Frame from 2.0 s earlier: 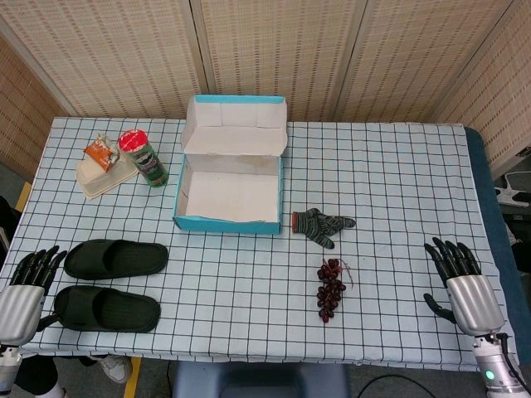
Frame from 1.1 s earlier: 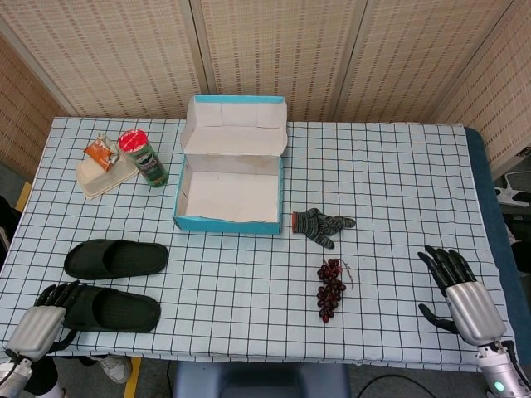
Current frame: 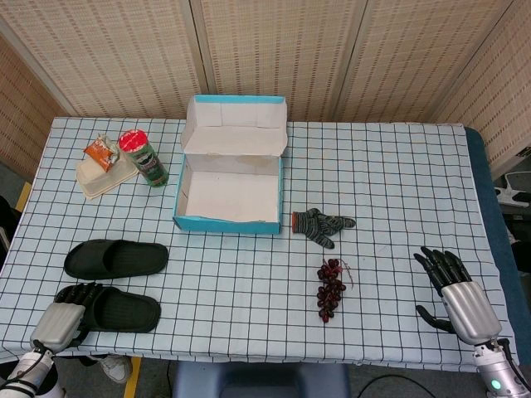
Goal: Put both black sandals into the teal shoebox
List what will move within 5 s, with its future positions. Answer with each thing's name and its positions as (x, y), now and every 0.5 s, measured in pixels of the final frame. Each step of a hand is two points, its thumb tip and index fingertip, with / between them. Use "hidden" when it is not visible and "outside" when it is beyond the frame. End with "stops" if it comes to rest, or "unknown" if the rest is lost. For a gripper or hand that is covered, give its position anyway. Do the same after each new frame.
black sandal: (107, 309) (109, 308) (111, 308) (101, 320) (102, 307) (132, 276) (188, 231) (227, 189) (238, 178) (239, 182) (237, 183)
left robot hand: (88, 330)/(102, 284) (90, 328)/(106, 289) (91, 327)/(104, 289) (80, 331)/(92, 294) (78, 319)/(90, 280) (106, 285)/(119, 247) (163, 235)/(179, 199) (202, 193)/(216, 160) (215, 184)/(230, 154) (218, 187)/(232, 158) (216, 188)/(230, 160)
right robot hand: (417, 307)/(414, 255) (416, 308)/(412, 256) (415, 308)/(410, 256) (414, 309)/(410, 257) (413, 309)/(408, 257) (416, 305)/(411, 254) (419, 301)/(416, 249) (414, 300)/(411, 249) (390, 295)/(381, 246) (350, 269)/(337, 224) (304, 233)/(289, 192)

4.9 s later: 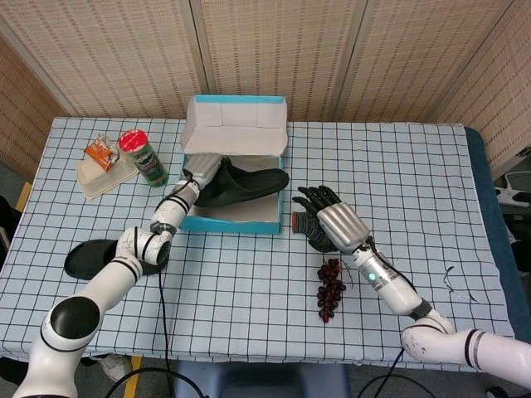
black sandal: (236, 183) (237, 182) (232, 181) (231, 183) (229, 186) (227, 186) (230, 179) (230, 178) (228, 177) (236, 166) (234, 162)
left robot hand: (216, 188)/(230, 160) (219, 187)/(233, 159) (214, 186)/(229, 158) (212, 187)/(228, 160) (210, 190)/(227, 162) (208, 189)/(226, 162) (203, 184)/(227, 149) (197, 183)/(222, 149) (193, 183)/(216, 149) (197, 175)/(207, 131) (192, 178)/(201, 133)
right robot hand: (309, 237)/(293, 199) (287, 215)/(273, 165) (276, 210)/(263, 160) (275, 207)/(261, 158) (266, 203)/(260, 169) (263, 200)/(255, 174) (266, 193)/(260, 169) (267, 190)/(261, 164) (268, 189)/(263, 162) (274, 184)/(270, 159) (269, 188)/(264, 161)

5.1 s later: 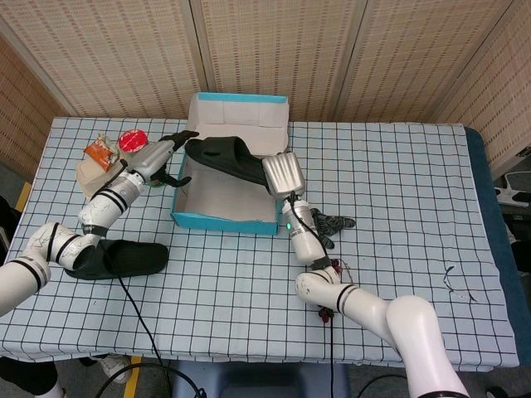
black sandal: (234, 161) (227, 169) (230, 176) (232, 177) stops
left robot hand: (192, 178)/(199, 133) (178, 176)/(184, 132) (178, 177)/(183, 133) (177, 183)/(183, 142) (175, 186)/(182, 144) (170, 187)/(178, 145) (169, 190)/(178, 147) (131, 221)/(147, 176) (96, 272)/(116, 216) (96, 284)/(110, 234) (102, 282)/(112, 238)
right robot hand: (268, 188)/(263, 161) (267, 197)/(257, 167) (264, 199)/(256, 171) (260, 197)/(253, 171) (264, 192)/(257, 164) (270, 187)/(255, 147) (274, 198)/(258, 156) (314, 239)/(300, 195) (360, 283)/(350, 236) (377, 290)/(370, 241) (375, 292)/(368, 243)

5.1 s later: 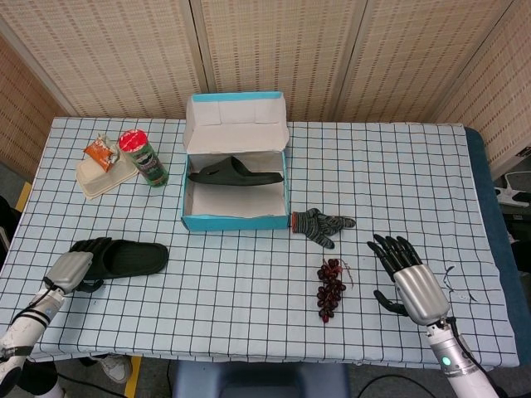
black sandal: (235, 173) (235, 173) (235, 173) (235, 173) (235, 173) (235, 173) (235, 173) (235, 173) (235, 173) (233, 171) (227, 167)
black sandal: (116, 259) (116, 256) (113, 249) (111, 241) (139, 221) (210, 186) (241, 181) (253, 183) (254, 190) (245, 184) (237, 188)
teal shoebox: (236, 164) (236, 164) (236, 164) (236, 164) (236, 164) (236, 164) (236, 164) (236, 164) (236, 164) (234, 162) (228, 155)
left robot hand: (103, 282)/(112, 239) (105, 279)/(114, 235) (102, 272)/(110, 230) (100, 263)/(108, 226) (125, 244)/(121, 205) (189, 209)/(203, 166) (219, 202)/(237, 162) (236, 202)/(251, 166) (236, 209)/(251, 172) (228, 203)/(242, 168) (225, 205)/(236, 172)
right robot hand: (375, 292)/(368, 243) (377, 293)/(369, 244) (379, 293)/(373, 244) (385, 292)/(380, 244) (384, 295)/(378, 246) (389, 297)/(385, 248) (389, 299)/(384, 251) (389, 300)/(384, 253) (388, 301)/(383, 254) stops

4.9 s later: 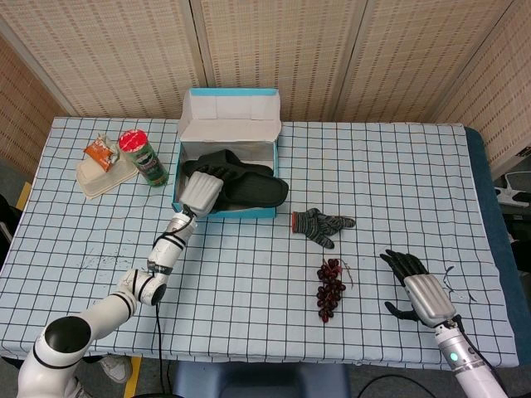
black sandal: (227, 167) (227, 166) (226, 166) (225, 168) (225, 171) (224, 174) (222, 178) (229, 179) (234, 178) (234, 178) (230, 180)
black sandal: (237, 189) (235, 179) (224, 174) (222, 186) (224, 195) (225, 201) (224, 204) (230, 202) (235, 201) (236, 201) (231, 204)
left robot hand: (226, 206)/(236, 173) (219, 198)/(233, 162) (209, 195)/(217, 157) (210, 201)/(219, 170) (211, 210)/(223, 180) (208, 218)/(221, 189) (203, 224)/(217, 194) (207, 222)/(220, 187) (211, 218)/(224, 180) (225, 224)/(227, 191) (220, 232)/(224, 197)

